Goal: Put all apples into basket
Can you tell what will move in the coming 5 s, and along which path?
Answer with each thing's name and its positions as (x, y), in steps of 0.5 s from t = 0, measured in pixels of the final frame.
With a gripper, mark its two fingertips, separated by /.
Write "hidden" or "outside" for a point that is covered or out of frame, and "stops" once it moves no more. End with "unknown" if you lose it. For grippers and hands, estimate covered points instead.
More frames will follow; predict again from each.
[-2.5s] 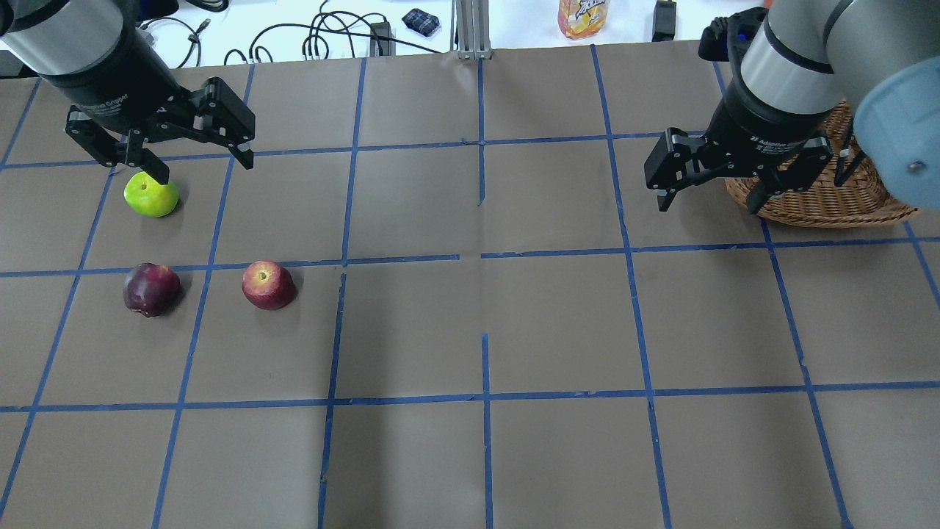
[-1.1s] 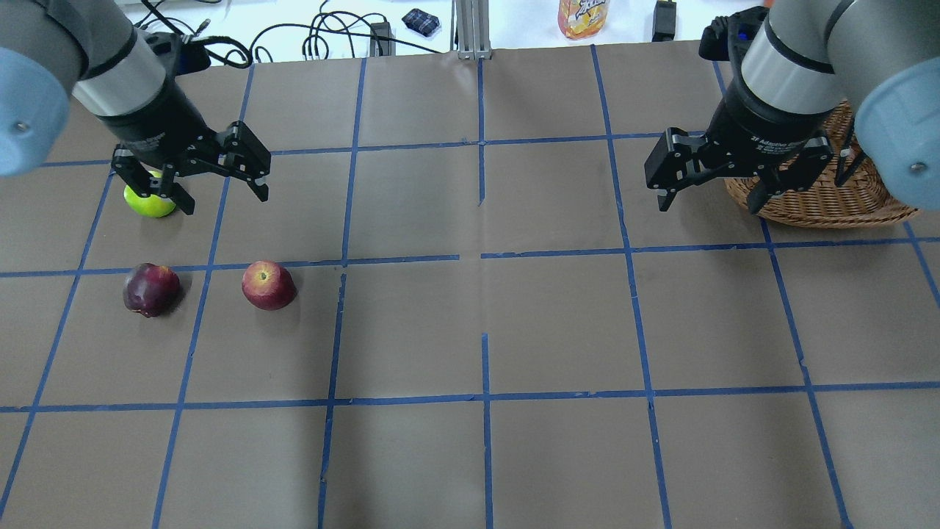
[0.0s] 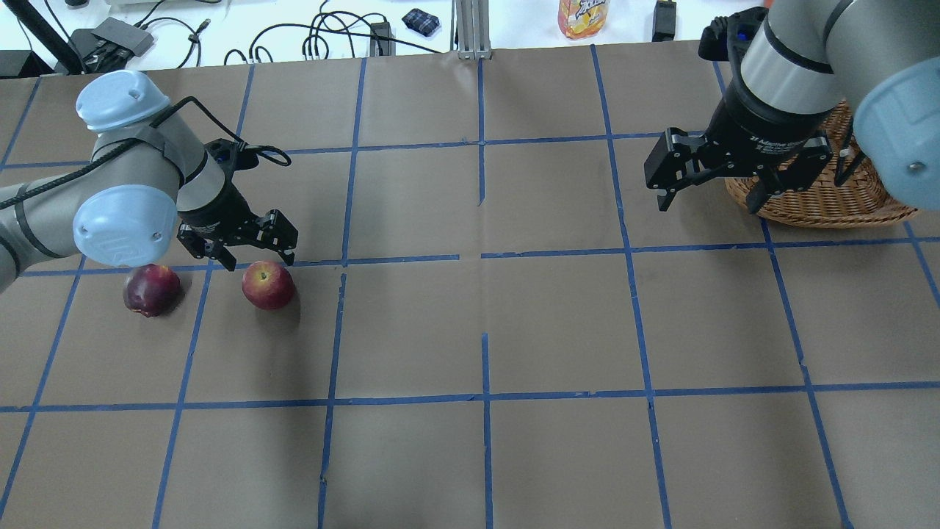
red apple: (269, 285) (269, 285) (269, 285) (266, 283) (290, 271) (424, 233) (459, 241) (455, 237) stops
robot's left gripper: (237, 264)/(290, 259) (240, 279)/(292, 274) (243, 279)/(294, 274) (246, 279)/(293, 276) (287, 254)/(326, 243) (409, 236)/(447, 221) (441, 245)/(483, 232) (376, 214)/(426, 200) (240, 201)/(294, 194) (150, 214)/(207, 212) (104, 226)/(161, 227)
robot's right gripper: (663, 204)/(745, 207) (663, 204)/(744, 206) (663, 205)/(744, 207) (663, 205)/(744, 207) (663, 204)/(744, 207) (663, 206)/(743, 208) (654, 222)/(731, 224) (638, 215)/(708, 217) (585, 204)/(653, 208) (473, 201)/(535, 207) (433, 222)/(486, 228)

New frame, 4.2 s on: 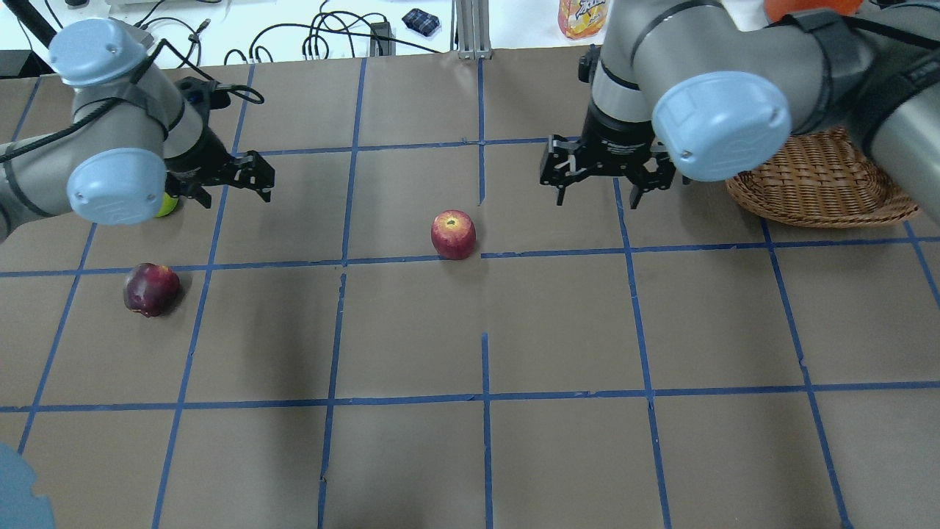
red apple: (454, 235) (454, 235) (454, 235) (454, 235) (454, 234) (477, 210) (570, 164) (721, 136) (833, 138) (864, 147) (869, 166)
dark red apple: (151, 289) (151, 289) (151, 289) (151, 289) (151, 289) (151, 289) (151, 289) (151, 289) (151, 289) (183, 277) (292, 241)
robot's left gripper: (195, 206)/(249, 201) (123, 220)/(181, 220) (79, 232)/(137, 234) (37, 250)/(94, 248) (39, 246)/(95, 245) (53, 252)/(106, 252) (82, 251)/(131, 249) (123, 275)/(167, 271) (131, 279)/(174, 275) (144, 267)/(181, 262) (280, 233)/(320, 221)
robot's right gripper: (537, 199)/(602, 203) (441, 209)/(498, 215) (433, 229)/(485, 234) (429, 234)/(479, 239) (428, 238)/(478, 244) (444, 214)/(485, 221) (547, 156)/(592, 164) (704, 138)/(755, 134) (808, 143)/(857, 133) (850, 158)/(894, 146) (849, 173)/(891, 162)

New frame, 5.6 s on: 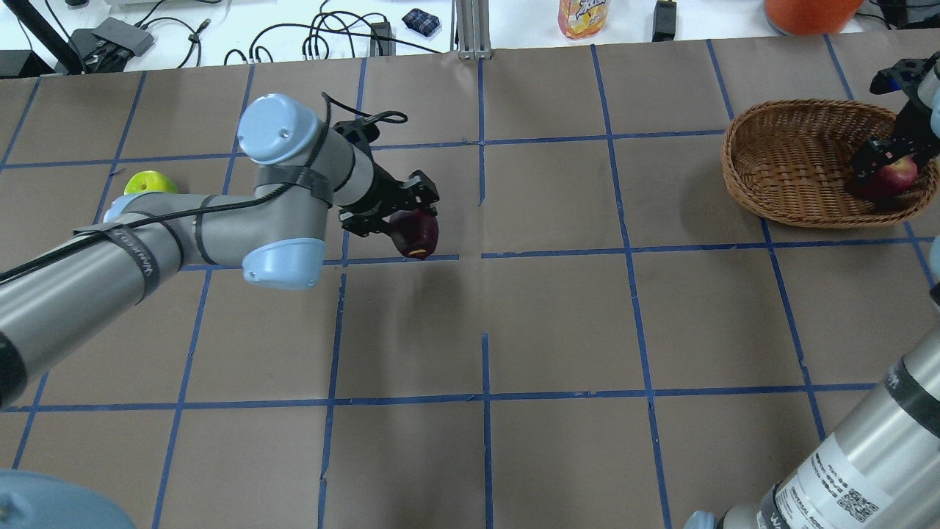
dark red apple: (414, 232) (463, 251) (463, 251) (463, 251) (463, 251) (463, 251) (463, 251) (463, 251) (463, 251) (463, 251) (484, 227)
green apple: (151, 194) (151, 194) (151, 194) (151, 194) (151, 194) (151, 194) (152, 194) (151, 187) (169, 165) (205, 153) (229, 154)
robot's left gripper: (424, 234)/(463, 218) (422, 223)/(468, 204) (295, 148)/(345, 129) (150, 138)/(202, 135) (134, 147)/(182, 151) (130, 170)/(177, 171) (133, 189)/(179, 188) (135, 187)/(176, 187) (150, 163)/(192, 159) (193, 153)/(236, 147) (215, 157)/(259, 148)
robot's right gripper: (863, 175)/(916, 163) (811, 160)/(867, 152) (707, 148)/(768, 143) (538, 162)/(603, 165) (440, 206)/(504, 213) (407, 230)/(465, 236) (415, 237)/(470, 242) (426, 241)/(479, 245) (433, 245)/(484, 248) (439, 253)/(485, 256) (467, 225)/(509, 230)

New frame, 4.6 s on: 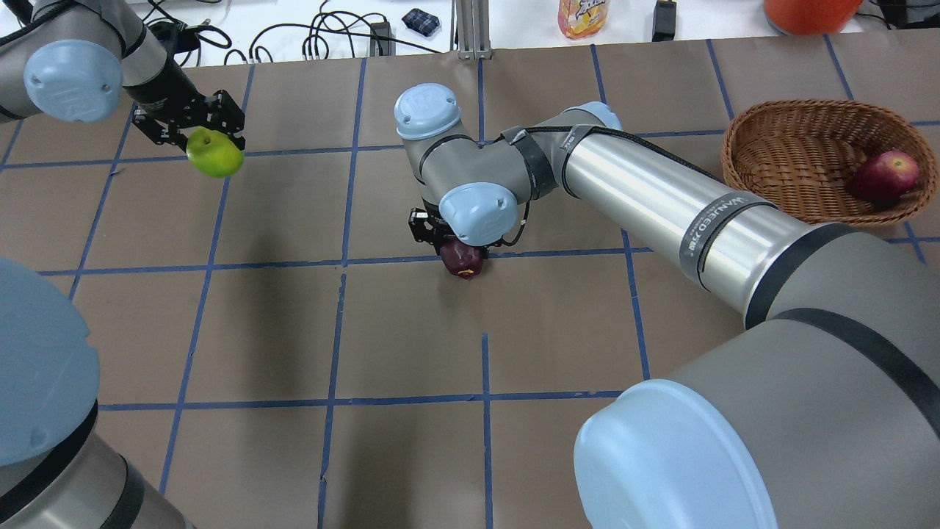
dark red apple: (463, 251) (491, 219) (642, 155) (801, 146) (843, 156) (841, 171) (830, 176) (824, 179) (824, 179) hidden hidden
green apple: (214, 151) (235, 155) (351, 156) (448, 190) (465, 217) stops
robot's left gripper: (197, 153)/(241, 145) (227, 157)/(270, 146) (345, 161)/(390, 149) (430, 199)/(473, 185) (440, 219)/(486, 203) (399, 180)/(448, 164) (228, 104)/(287, 90) (168, 95)/(243, 89) (186, 138)/(259, 130) (185, 157)/(258, 149) (185, 163)/(258, 153)
robot's right gripper: (444, 252)/(485, 255) (485, 206)/(528, 213) (635, 149)/(683, 154) (785, 149)/(834, 146) (824, 158)/(869, 148) (821, 170)/(870, 160) (816, 153)/(873, 141) (659, 139)/(718, 131) (520, 169)/(578, 171) (469, 185)/(524, 191) (448, 194)/(500, 202)

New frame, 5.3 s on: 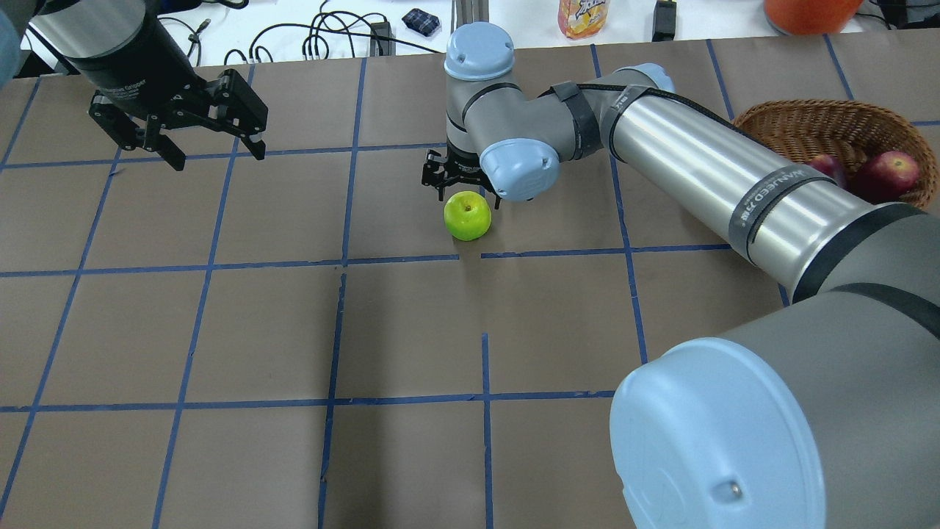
green apple: (467, 216) (467, 216) (468, 211) (483, 188) (607, 152) (738, 155) (783, 169) (786, 173) (781, 176) (775, 182) (775, 182)
robot's right gripper: (445, 198)/(495, 205) (446, 210)/(495, 217) (444, 214)/(489, 220) (457, 187)/(503, 194) (570, 145)/(622, 150) (710, 152)/(763, 150) (758, 175)/(809, 169) (754, 175)/(804, 169) (750, 177)/(800, 171) (755, 171)/(810, 164) (748, 159)/(810, 151)

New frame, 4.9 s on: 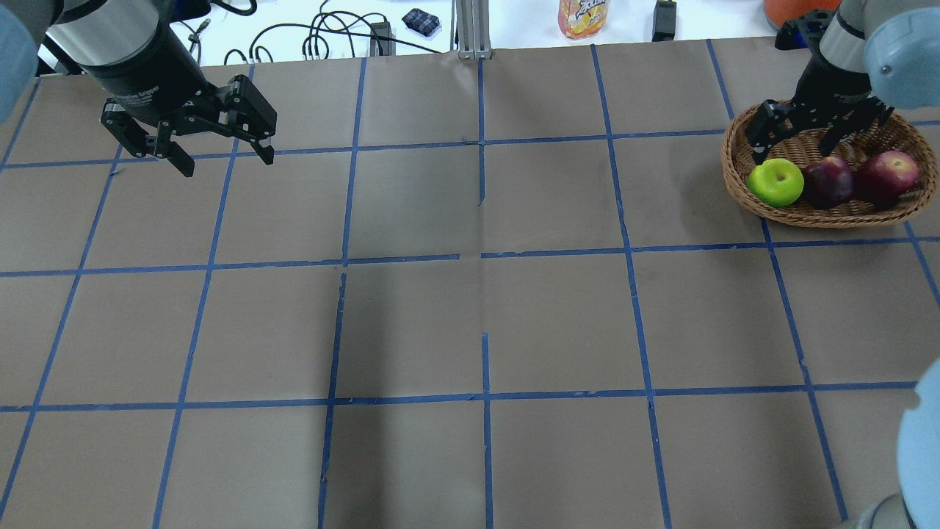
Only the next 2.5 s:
robot's right gripper: (758, 160)/(819, 153) (687, 171)/(756, 165) (678, 215)/(755, 213) (688, 223)/(772, 222) (677, 212)/(761, 217) (665, 218)/(749, 220)

